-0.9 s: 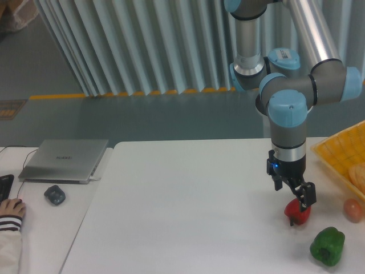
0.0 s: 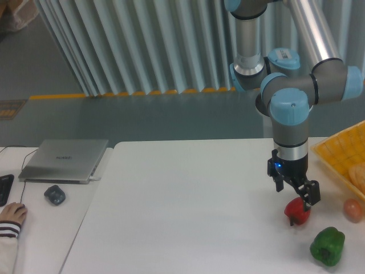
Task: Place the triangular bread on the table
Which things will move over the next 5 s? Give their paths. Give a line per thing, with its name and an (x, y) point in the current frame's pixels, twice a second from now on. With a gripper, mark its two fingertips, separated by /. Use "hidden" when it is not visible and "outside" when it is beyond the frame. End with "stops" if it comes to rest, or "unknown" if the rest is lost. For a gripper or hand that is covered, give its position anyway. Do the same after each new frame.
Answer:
triangular bread: (363, 179) (363, 179) (363, 179) (363, 179) (363, 179) (363, 179) (363, 179) (363, 181) (364, 169) (351, 166) (319, 174)
gripper: (307, 209)/(282, 192) (321, 208)/(298, 189) (340, 193)/(321, 171) (359, 183)/(343, 160) outside/(359, 154) outside outside outside outside outside/(363, 160) (330, 175)/(325, 169)

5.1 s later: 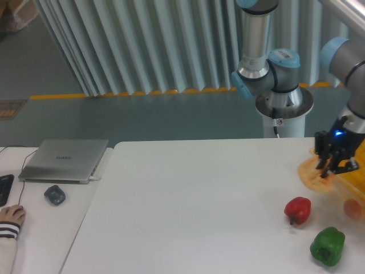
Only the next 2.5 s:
triangular bread: (315, 175) (278, 187) (256, 192) (246, 194) stops
gripper: (326, 177)/(321, 171) (286, 190)/(281, 184) (264, 190)/(260, 184) (265, 198)/(250, 175) (279, 203)/(262, 182) (286, 196)/(268, 175)

